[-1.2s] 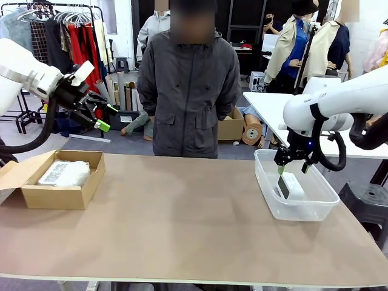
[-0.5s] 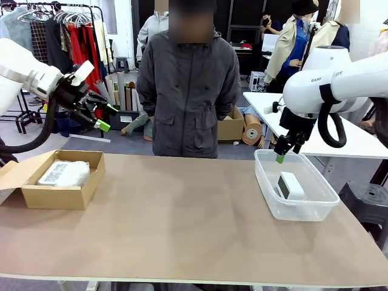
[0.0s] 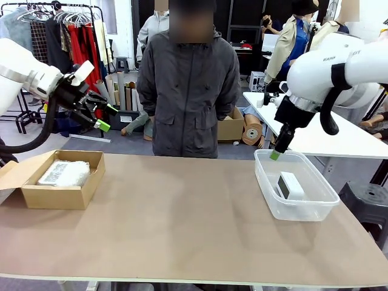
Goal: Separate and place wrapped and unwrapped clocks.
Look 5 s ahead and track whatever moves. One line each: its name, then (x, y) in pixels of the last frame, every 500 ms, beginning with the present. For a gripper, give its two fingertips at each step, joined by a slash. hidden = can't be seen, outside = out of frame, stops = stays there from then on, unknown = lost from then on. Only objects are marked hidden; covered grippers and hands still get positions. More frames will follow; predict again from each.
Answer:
robot's right gripper: (278, 145)/(273, 158) (275, 147)/(282, 161) (274, 147)/(281, 160) (264, 142)/(270, 156) (257, 135)/(261, 150) (258, 129)/(261, 144) (259, 123)/(262, 136) stops

